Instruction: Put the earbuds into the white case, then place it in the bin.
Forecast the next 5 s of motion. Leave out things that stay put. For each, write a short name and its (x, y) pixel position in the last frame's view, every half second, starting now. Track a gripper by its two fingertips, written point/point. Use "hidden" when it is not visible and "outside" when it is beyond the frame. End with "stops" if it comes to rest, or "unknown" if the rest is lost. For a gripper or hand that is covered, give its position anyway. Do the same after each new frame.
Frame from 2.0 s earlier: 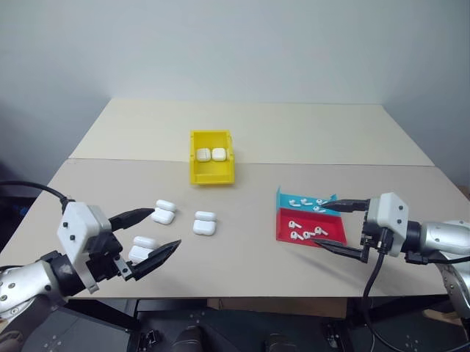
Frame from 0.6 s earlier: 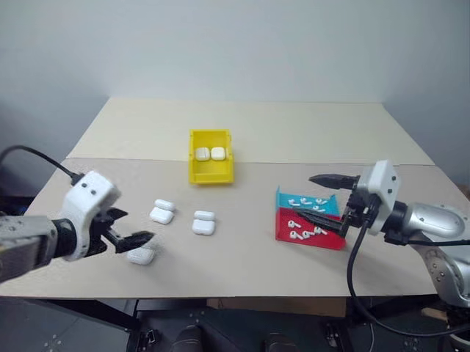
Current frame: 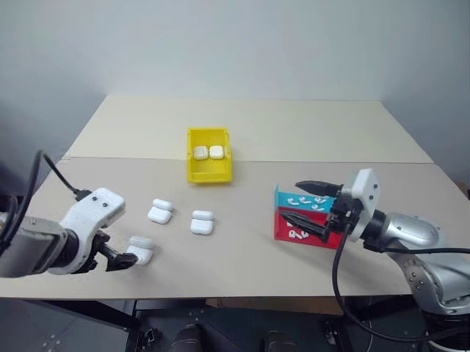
white earbud case: (142, 251) (143, 250) (145, 249) (145, 238) (142, 213) (187, 197) (253, 197) (270, 205) (268, 208) stops
white earbud: hidden hidden hidden hidden hidden (324, 232) (324, 232) (324, 232) (324, 232) (327, 226) (330, 219)
left gripper: (111, 238)/(138, 258) (121, 242)/(148, 257) (132, 245)/(158, 253) (136, 236)/(161, 242) (132, 210)/(163, 217) (184, 189)/(206, 205) (262, 183)/(267, 218) (279, 190)/(285, 226) (277, 194)/(283, 231) stops
right gripper: (295, 184)/(278, 212) (290, 186)/(273, 213) (288, 188)/(270, 214) (287, 188)/(269, 214) (288, 186)/(270, 210) (299, 189)/(285, 216) (318, 205)/(310, 235) (328, 216)/(323, 235) (325, 224)/(321, 237) (327, 221)/(323, 230) (329, 216)/(328, 222)

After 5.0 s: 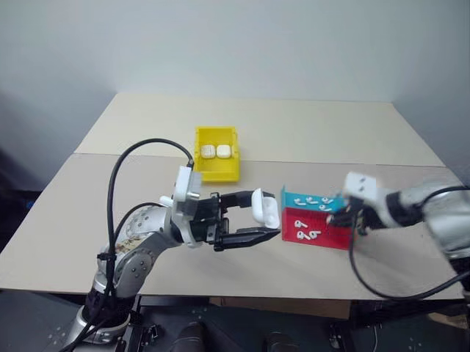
white earbud case: (266, 209) (272, 197) (272, 193) (269, 195) (260, 195) (254, 196) (253, 197) (252, 197) (251, 198) (251, 197) (242, 189)
white earbud: (330, 219) (301, 186) (279, 178) (274, 185) (264, 189) (258, 190) (256, 190) (255, 190) (254, 191) (255, 190) (245, 182)
left gripper: (275, 196)/(281, 231) (279, 184)/(286, 219) (280, 180)/(287, 215) (277, 182)/(283, 216) (269, 183)/(275, 216) (261, 184)/(269, 215) (259, 184)/(268, 216) (259, 184)/(268, 216) (257, 185)/(267, 217) (258, 183)/(267, 216) (249, 177)/(258, 208)
right gripper: (329, 216)/(328, 222) (297, 183)/(295, 191) (281, 166)/(278, 176) (294, 151)/(287, 168) (306, 147)/(297, 166) (306, 178)/(303, 194) (303, 193)/(305, 205) (304, 194)/(305, 204) (305, 195)/(306, 202) (307, 192)/(308, 197) (290, 188)/(287, 199)

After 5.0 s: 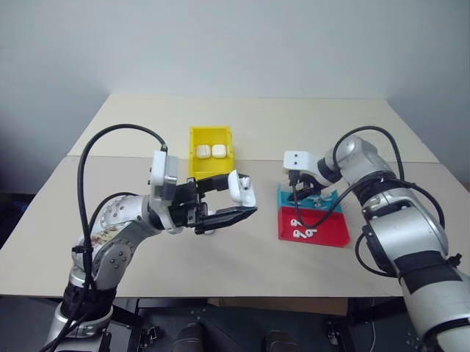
white earbud case: (242, 189) (242, 192) (242, 193) (242, 192) (242, 192) (249, 185) (254, 178) (259, 174) (265, 176) (272, 180) (240, 152)
white earbud: (245, 182) (245, 186) (245, 186) (246, 186) (246, 186) (252, 179) (257, 172) (260, 168) hidden hidden hidden
white earbud: (295, 201) hidden hidden hidden hidden hidden hidden (262, 181) hidden hidden hidden
left gripper: (249, 177)/(258, 208) (249, 180)/(258, 211) (249, 180)/(258, 212) (249, 180)/(258, 212) (250, 180)/(258, 212) (255, 174)/(264, 204) (261, 167)/(269, 197) (264, 163)/(274, 193) (267, 165)/(280, 193) (271, 167)/(285, 194) (233, 142)/(253, 160)
right gripper: (290, 188)/(287, 199) (291, 195)/(289, 204) (291, 194)/(289, 200) (291, 190)/(289, 195) (291, 186)/(289, 191) (280, 173)/(279, 177) (266, 170)/(266, 175) (256, 168)/(257, 174) (250, 166)/(248, 173) (241, 172)/(239, 177) (263, 174)/(263, 178)

